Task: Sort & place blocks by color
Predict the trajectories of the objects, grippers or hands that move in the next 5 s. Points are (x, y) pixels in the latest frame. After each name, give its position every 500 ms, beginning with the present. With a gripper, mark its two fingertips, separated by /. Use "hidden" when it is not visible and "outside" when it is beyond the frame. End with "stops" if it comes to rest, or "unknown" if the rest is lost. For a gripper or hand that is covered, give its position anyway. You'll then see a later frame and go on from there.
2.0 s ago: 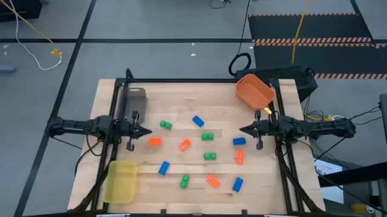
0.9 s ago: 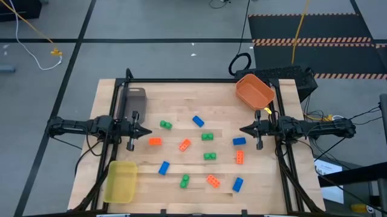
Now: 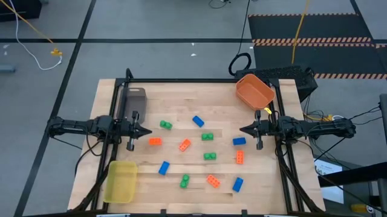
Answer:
robot's left gripper: (152, 133)/(152, 133) (152, 133)/(152, 133) (152, 133)/(152, 133) (152, 133)/(152, 133) (152, 133)/(152, 133) (152, 133)/(152, 133) (150, 129)/(150, 129) (149, 118)/(150, 120) (154, 104)/(157, 113) (164, 115)/(166, 123) (164, 116)/(165, 126)
robot's right gripper: (240, 131)/(240, 131) (240, 131)/(240, 131) (240, 131)/(240, 131) (240, 131)/(240, 131) (240, 131)/(240, 131) (240, 130)/(240, 130) (241, 129)/(241, 129) (247, 121)/(247, 121) (247, 109)/(249, 104) (225, 108)/(230, 98) (217, 119)/(220, 109)

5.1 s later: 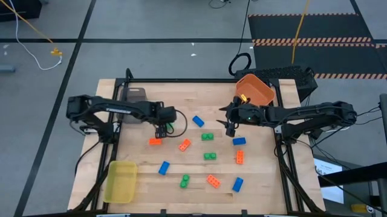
green toy block: (166, 125) hidden hidden hidden hidden hidden hidden hidden hidden (139, 99) hidden
robot's left gripper: (165, 117)/(165, 127) (166, 121)/(165, 131) (166, 120)/(166, 125) (158, 103)/(160, 108) (145, 91)/(150, 94) (134, 93)/(139, 96) (132, 93)/(137, 95) (132, 95)/(137, 98) (137, 95)/(139, 97) (144, 93)/(145, 94) (165, 114)/(167, 120)

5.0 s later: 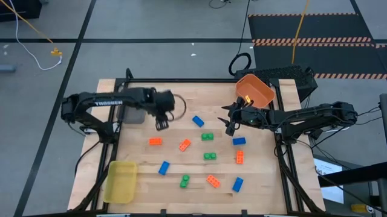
orange toy block: (155, 141) (155, 141) (155, 141) (155, 141) (160, 140) (178, 132) (194, 124) (191, 128) (189, 132) stops
robot's left gripper: (165, 112)/(167, 119) (158, 127)/(159, 136) (154, 132)/(156, 142) (154, 137)/(155, 146) (158, 138)/(159, 143) (178, 131)/(178, 136) (196, 120)/(196, 125) (189, 129)/(189, 133) (189, 131)/(188, 135) (189, 131)/(189, 135) (189, 126)/(189, 136)
robot's right gripper: (218, 117)/(222, 108) (218, 117)/(221, 108) (217, 119)/(220, 109) (217, 119)/(220, 110) (217, 119)/(220, 110) (213, 126)/(213, 115) (209, 133)/(209, 121) (196, 135)/(194, 124) (193, 136)/(191, 126) (192, 135)/(191, 129) (195, 129)/(194, 125)

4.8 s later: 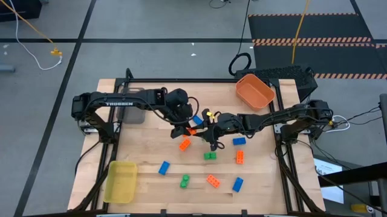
orange toy block: (190, 132) hidden hidden hidden hidden (257, 93) stops
robot's left gripper: (190, 128)/(190, 135) (181, 117)/(183, 128) (179, 113)/(181, 122) (184, 113)/(185, 122) (189, 111)/(189, 120) (194, 114)/(194, 123) (198, 116)/(196, 124) (198, 115)/(196, 123) (198, 118)/(197, 125) (192, 122)/(192, 127) (180, 121)/(181, 126)
robot's right gripper: (193, 133)/(192, 129) (208, 108)/(208, 105) (236, 83)/(238, 80) (250, 85)/(254, 82) (247, 87)/(256, 82) (224, 103)/(229, 95) (222, 113)/(226, 105) (219, 118)/(223, 109) stops

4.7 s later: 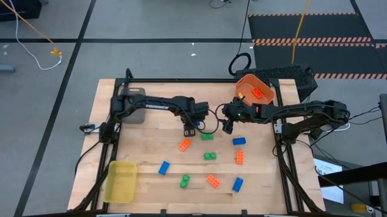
blue toy block: (196, 122) hidden hidden (138, 170) (120, 175) stops
robot's left gripper: (190, 121)/(191, 126) (171, 126)/(173, 131) (150, 151)/(153, 157) (134, 171)/(138, 176) (113, 179)/(118, 183) (112, 176)/(119, 183) (117, 162)/(128, 173) (145, 151)/(154, 161) (158, 158)/(167, 168) (159, 162)/(167, 171) (157, 165)/(159, 170)
robot's right gripper: (218, 118)/(221, 110) (217, 118)/(221, 109) (214, 115)/(217, 106) (212, 114)/(215, 104) (209, 110)/(213, 101) (208, 109)/(212, 100) (208, 109)/(212, 100) (209, 111)/(213, 101) (211, 113)/(215, 104) stops

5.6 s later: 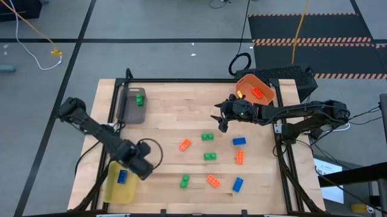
blue toy block: (135, 167) hidden hidden hidden (130, 183) stops
robot's left gripper: (137, 162)/(141, 167) (119, 170)/(124, 174) (116, 169)/(125, 177) (127, 155)/(137, 166) (157, 135)/(165, 148) (174, 130)/(181, 143) (183, 127)/(188, 141) (185, 127)/(190, 141) (194, 124)/(199, 137) (196, 122)/(200, 136) (200, 124)/(198, 139)
robot's right gripper: (211, 115)/(214, 106) (211, 115)/(214, 106) (210, 114)/(214, 105) (210, 114)/(213, 105) (211, 120)/(214, 110) (214, 123)/(217, 115) (213, 133)/(214, 124) (208, 139)/(209, 129) (206, 140)/(206, 133) (205, 137)/(205, 132) (205, 135)/(205, 130)

